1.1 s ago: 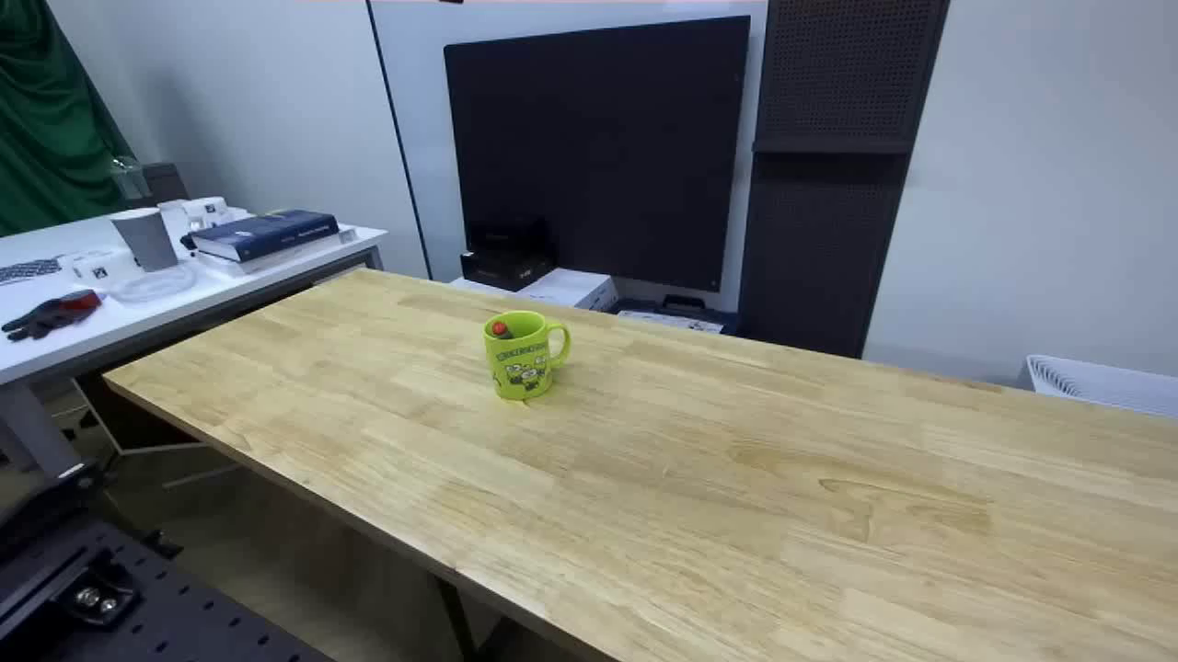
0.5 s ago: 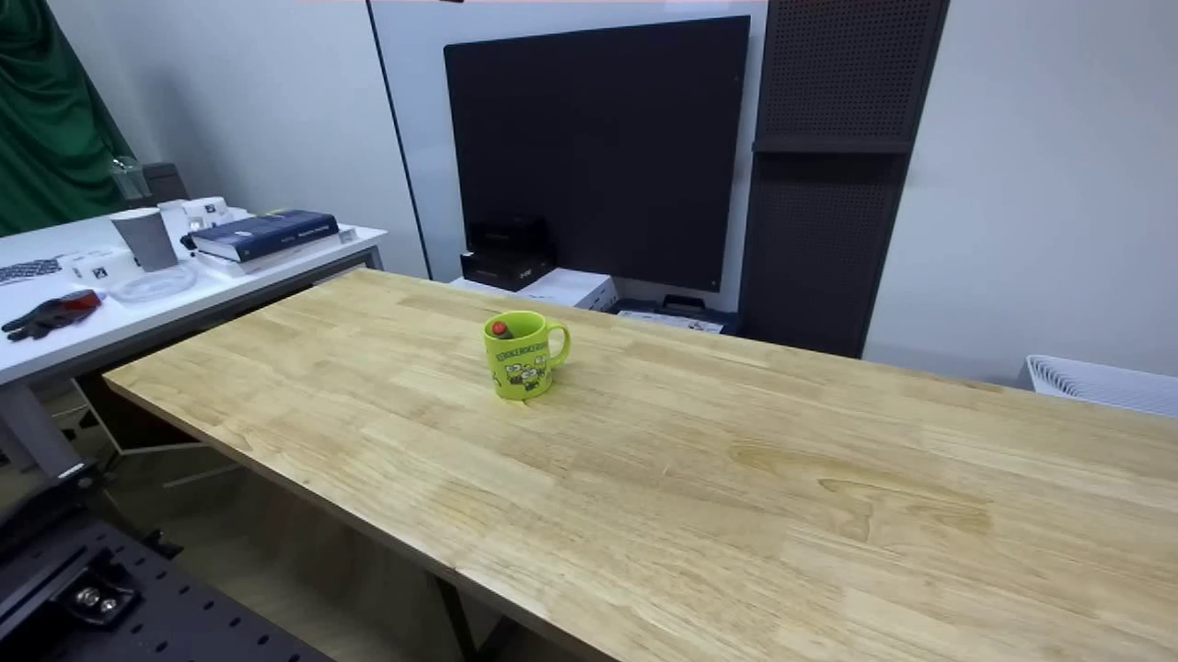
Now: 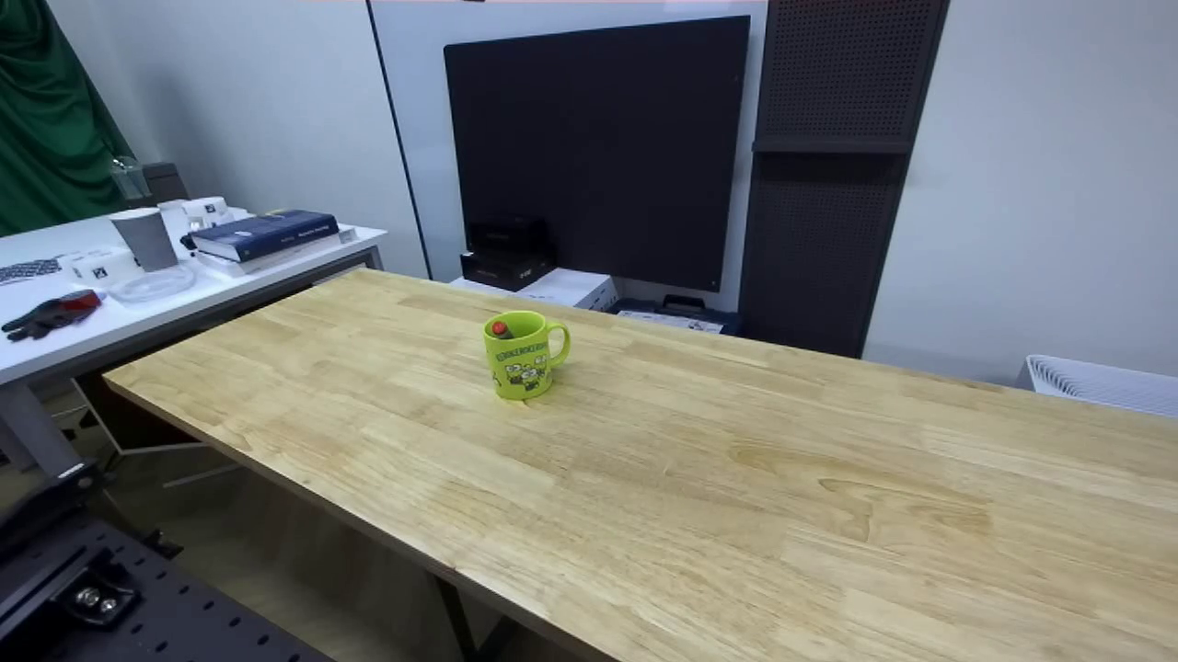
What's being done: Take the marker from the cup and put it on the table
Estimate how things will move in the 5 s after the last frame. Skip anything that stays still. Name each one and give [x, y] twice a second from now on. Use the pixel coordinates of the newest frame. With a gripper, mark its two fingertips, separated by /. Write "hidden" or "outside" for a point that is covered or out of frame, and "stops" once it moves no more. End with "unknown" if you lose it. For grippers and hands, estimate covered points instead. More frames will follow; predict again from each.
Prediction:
gripper: outside [565, 144]/[474, 153] [534, 261]/[455, 264] [537, 262]/[462, 265] [532, 308]/[465, 311] [538, 316]/[478, 321] [523, 321]/[495, 323] [512, 313]/[507, 313] [520, 306]/[483, 309] [513, 314]/[451, 312] [516, 324]/[453, 320]

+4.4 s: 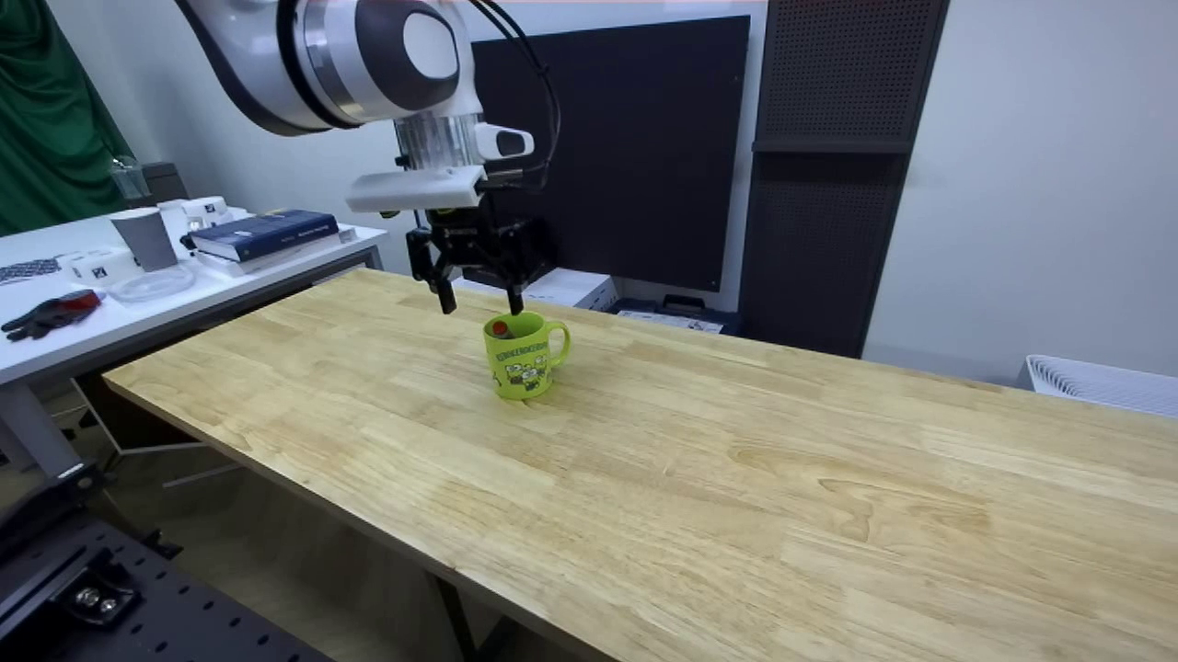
gray marker with red cap: [517, 355] [517, 355] [517, 355] [517, 355] [517, 352] [519, 330] [512, 288] [505, 246] [525, 270] [559, 328] [582, 360]
gripper: [516, 312]/[455, 311] [514, 322]/[451, 318] [521, 337]/[461, 333] [514, 342]/[487, 340] [512, 339]/[497, 338] [517, 317]/[503, 318] [513, 249]/[498, 251] [495, 196]/[478, 198] [536, 223]/[519, 221] [569, 303]/[555, 298] [589, 339]/[576, 332]

